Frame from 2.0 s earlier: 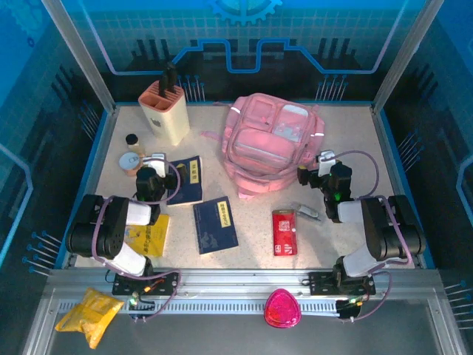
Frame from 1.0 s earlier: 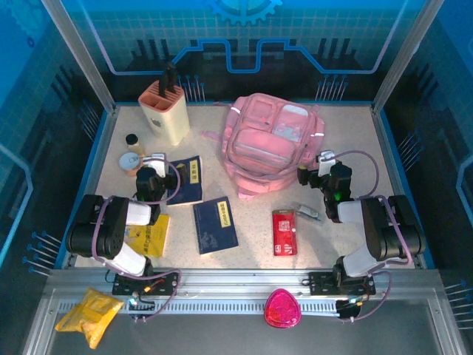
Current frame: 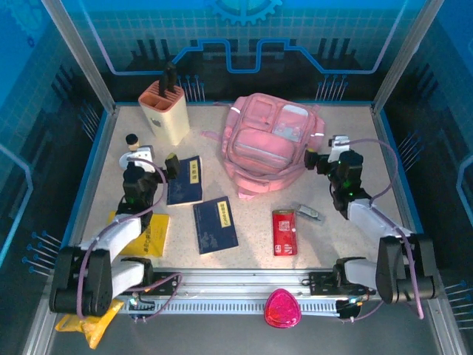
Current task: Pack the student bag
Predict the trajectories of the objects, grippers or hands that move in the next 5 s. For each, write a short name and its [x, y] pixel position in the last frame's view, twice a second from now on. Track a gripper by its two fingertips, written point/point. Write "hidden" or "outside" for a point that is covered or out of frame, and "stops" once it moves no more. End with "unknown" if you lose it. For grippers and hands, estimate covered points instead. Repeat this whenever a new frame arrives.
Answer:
pink backpack: [271, 143] [271, 143] [271, 143] [271, 143] [259, 143] [259, 142] [258, 142] [265, 142] [282, 145] [287, 146] [286, 145]
robot's left gripper: [145, 156]/[171, 154] [146, 165]/[166, 153] [194, 181]/[213, 173] [222, 186]/[243, 181] [209, 187]/[232, 180] [222, 189]/[243, 180] [239, 188]/[260, 178] [241, 186]/[262, 177] [239, 168]/[260, 161] [233, 165]/[254, 159] [249, 189]/[271, 186]
robot's right gripper: [311, 150]/[337, 149] [323, 156]/[344, 167] [288, 169]/[308, 179] [279, 168]/[296, 176] [249, 180]/[265, 183] [283, 155]/[304, 164] [288, 156]/[301, 165] [293, 160]/[293, 160] [299, 177]/[299, 177] [291, 182]/[299, 188] [295, 183]/[304, 192]

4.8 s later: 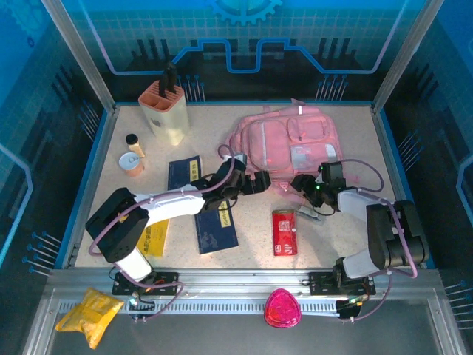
robot's left gripper: [244, 182]/[266, 178] [257, 194]/[277, 192] [270, 189]/[287, 192] [280, 181]/[293, 185] [285, 179]/[286, 179] [274, 180]/[275, 180] [273, 181]/[273, 181] [277, 186]/[278, 186] [275, 189]/[276, 190] [259, 183]/[260, 183] [283, 191]/[283, 191]
robot's right gripper: [293, 184]/[303, 194] [296, 182]/[298, 184] [297, 169]/[298, 169] [297, 169]/[298, 169] [297, 169]/[297, 169] [302, 169]/[302, 169] [307, 164]/[310, 169] [291, 174]/[302, 188] [286, 178]/[287, 179] [302, 169]/[303, 170] [303, 151]/[312, 163]

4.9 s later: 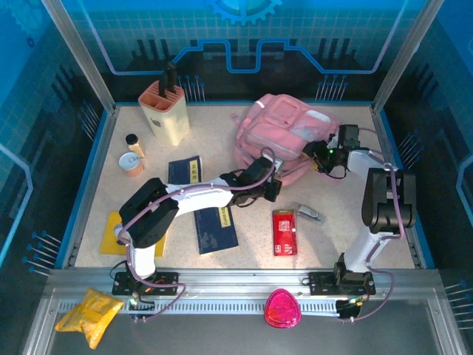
pink backpack: [285, 139] [276, 148] [271, 152] [271, 149] [273, 148] [274, 149] [274, 148] [268, 144] [265, 141] [264, 140] [261, 141]
robot's left gripper: [278, 187]/[278, 187] [283, 194]/[284, 194] [283, 194]/[283, 194] [266, 193]/[267, 193] [252, 190]/[252, 190] [267, 190]/[268, 190] [272, 190]/[272, 190] [264, 190]/[265, 190] [232, 165]/[232, 165] [225, 152]/[225, 152] [209, 161]/[221, 159]
robot's right gripper: [302, 153]/[309, 162] [298, 166]/[309, 181] [290, 179]/[296, 189] [298, 177]/[298, 178] [300, 162]/[308, 172] [288, 175]/[304, 190] [287, 180]/[297, 189] [296, 177]/[296, 177] [299, 170]/[299, 170] [287, 171]/[287, 171] [277, 165]/[292, 171]

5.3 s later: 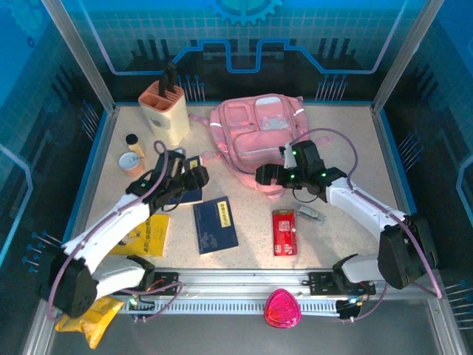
yellow picture book: [135, 234] [135, 234] [135, 234] [137, 233] [151, 229] [157, 229] [157, 229] [157, 229] [169, 222] [181, 219] [181, 219]
navy book with yellow label: [185, 180] [185, 180] [185, 180] [185, 180] [185, 180] [186, 180] [186, 180] [186, 180] [193, 173] [200, 169] [200, 169]
navy book with yellow label: [215, 225] [215, 225] [215, 225] [215, 225] [215, 225] [215, 225] [215, 225] [215, 225] [217, 225] [225, 222] [225, 222]
robot's left gripper: [186, 179]/[204, 174] [128, 214]/[148, 192] [110, 226]/[123, 201] [116, 222]/[128, 198] [147, 208]/[161, 187] [143, 207]/[160, 186] [132, 233]/[151, 212] [140, 242]/[157, 220] [154, 234]/[171, 213] [159, 229]/[176, 210] [149, 233]/[169, 215]
robot's right gripper: [257, 175]/[278, 178] [233, 204]/[252, 198] [226, 201]/[245, 195] [227, 198]/[248, 190] [234, 198]/[256, 191] [227, 206]/[248, 195] [218, 215]/[238, 202] [219, 215]/[240, 203] [222, 210]/[243, 201] [217, 210]/[230, 205] [201, 220]/[213, 215]

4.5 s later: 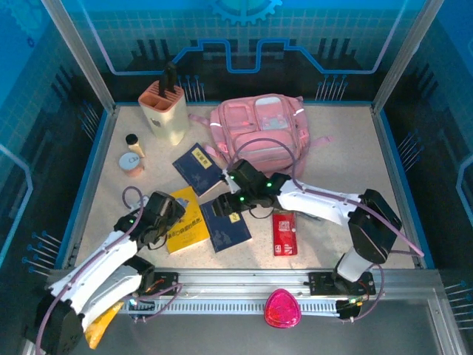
yellow picture book: [181, 219] [181, 219] [180, 219] [173, 222] [171, 222] [172, 221] [172, 219] [172, 218] [181, 204] [192, 186] [228, 170]
robot's left gripper: [159, 229]/[177, 210] [149, 233]/[169, 215] [148, 234]/[166, 214] [146, 234]/[162, 215] [152, 235]/[165, 220] [155, 234]/[164, 224] [155, 234]/[163, 225] [155, 234]/[163, 225] [148, 222]/[160, 209] [138, 198]/[156, 182] [188, 196]/[201, 185]
robot's right gripper: [217, 210]/[231, 205] [201, 220]/[213, 215] [194, 220]/[207, 215] [182, 224]/[194, 218] [183, 227]/[196, 220] [182, 226]/[195, 221] [177, 219]/[188, 216] [183, 218]/[187, 217] [186, 216]/[186, 216] [207, 189]/[207, 189] [243, 172]/[243, 172]

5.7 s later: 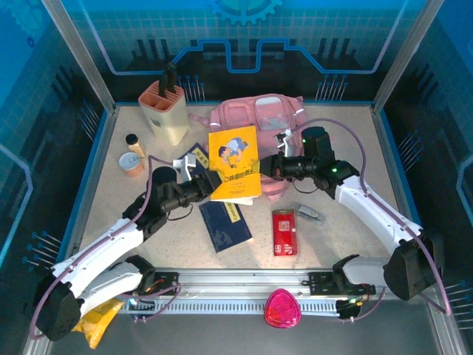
yellow picture book: [235, 163] [238, 162] [244, 160] [250, 159] [265, 161] [290, 167] [317, 173] stops
robot's left gripper: [221, 180]/[225, 177] [228, 176]/[230, 175] [241, 172]/[243, 171] [239, 171]/[241, 170] [235, 177]/[243, 176] [240, 167]/[255, 172] [257, 161]/[271, 173] [266, 156]/[276, 168] [269, 158]/[270, 159] [264, 150]/[269, 155] [262, 152]/[272, 165]
robot's right gripper: [254, 169]/[254, 169] [257, 169]/[266, 174] [256, 175]/[266, 185] [261, 176]/[263, 180] [272, 179]/[273, 180] [302, 183]/[304, 184] [317, 190]/[319, 191] stops

